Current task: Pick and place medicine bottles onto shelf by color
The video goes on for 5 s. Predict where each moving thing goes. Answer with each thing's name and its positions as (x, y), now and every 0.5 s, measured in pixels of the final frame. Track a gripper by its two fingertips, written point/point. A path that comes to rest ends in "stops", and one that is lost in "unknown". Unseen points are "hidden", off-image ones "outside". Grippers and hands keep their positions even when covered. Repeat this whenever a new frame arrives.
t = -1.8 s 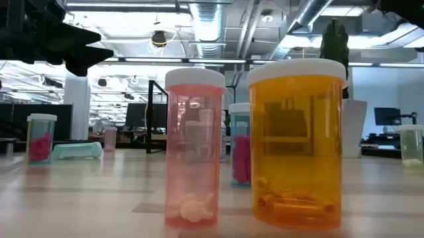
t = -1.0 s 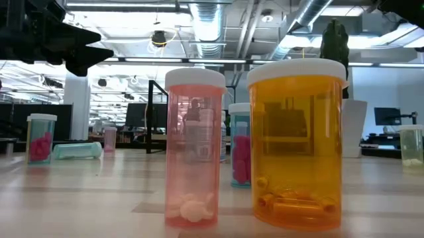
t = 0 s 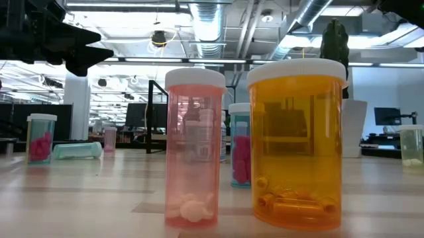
robot's right gripper: outside outside outside outside outside outside outside outside/(331, 1) (338, 7)/(324, 25) (331, 10)/(320, 31) (317, 21)/(313, 37)

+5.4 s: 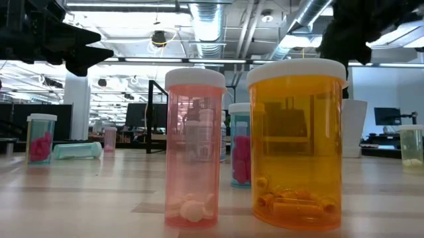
pale yellow pill bottle: hidden hidden hidden hidden hidden hidden hidden hidden hidden (357, 103) (314, 105)
robot's right gripper: (316, 52)/(320, 65) (384, 86)/(396, 94) outside outside outside outside outside outside (413, 87)/(413, 91) (356, 106)/(357, 108) (318, 111)/(316, 112)

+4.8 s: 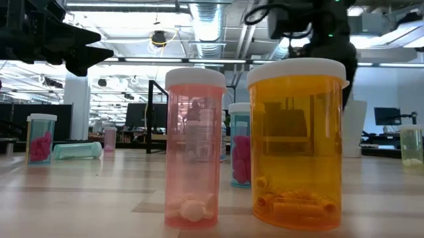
pale yellow pill bottle: (333, 107) (297, 107) (285, 113) (282, 116) (277, 117) (274, 117) (280, 119) (275, 125) stops
robot's right gripper: (337, 116)/(337, 117) (292, 106)/(290, 108) (286, 110)/(286, 110) (278, 113)/(278, 113) (276, 114)/(274, 113) (273, 115)/(270, 113) (279, 116)/(275, 114) (279, 129)/(274, 127) (276, 128)/(271, 126) stops

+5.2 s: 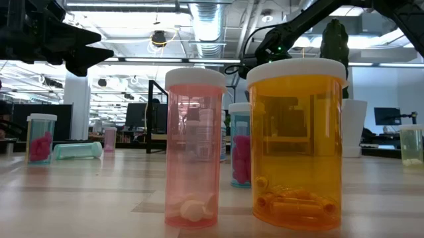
pale yellow bottle with white pills: (411, 145) (411, 145) (411, 145) (411, 145) (411, 145) (411, 145) (411, 145) (411, 145) (394, 139) (352, 124) (295, 104)
robot's right gripper: (275, 128)/(269, 126) (272, 126)/(265, 122) (275, 114)/(270, 112) (276, 83)/(275, 84) (315, 79)/(318, 81) (377, 106)/(392, 103) (398, 124)/(415, 120) (401, 141)/(415, 138) (402, 142)/(409, 141) (339, 117)/(345, 119) (292, 107)/(294, 108)

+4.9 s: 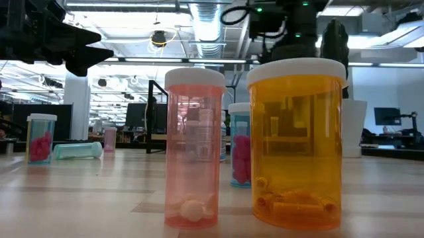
pale yellow bottle with white pills: (296, 102) (290, 112) (286, 120) (284, 124) (283, 125) stops
robot's left gripper: (113, 54)/(100, 41) (113, 54)/(100, 41) (113, 54)/(100, 41) (112, 54)/(100, 41) (113, 54)/(100, 41) (113, 54)/(100, 41) (112, 54)/(100, 41) (113, 54)/(100, 41) (111, 26)/(100, 10) (105, 14)/outside (114, 14)/outside
robot's right gripper: (299, 108)/(302, 109) (291, 113)/(290, 113) (284, 117)/(282, 117) (284, 123)/(282, 123) (281, 123)/(279, 122) (281, 112)/(278, 111) (281, 71)/(281, 73) (288, 12)/(285, 22) (297, 7)/(293, 20) (295, 5)/(292, 19) (291, 12)/(290, 24)

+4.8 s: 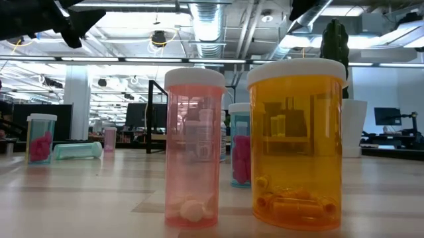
yellow pill bottle: (36, 139) (36, 139) (36, 139) (35, 139) (34, 139) (31, 139) (74, 108) (153, 75) (180, 85) (181, 104) (180, 114)
robot's left gripper: (107, 11)/outside (132, 21)/outside (74, 85)/(92, 61) (29, 119)/(53, 109) (26, 129)/(49, 123) (31, 127)/(42, 123) (78, 94)/(84, 91) (152, 67)/(155, 63) (182, 87)/(181, 85) (181, 114)/(180, 115) (181, 117)/(179, 118)
robot's right gripper: (294, 8)/(291, 21) (288, 19)/(290, 30) (285, 33)/(286, 40) (291, 48)/(291, 53) (290, 49)/(291, 54) (291, 50)/(292, 55) (291, 50)/(292, 55) (291, 50)/(292, 55) (294, 50)/(294, 55) (294, 53)/(295, 57) (293, 58)/(296, 61)

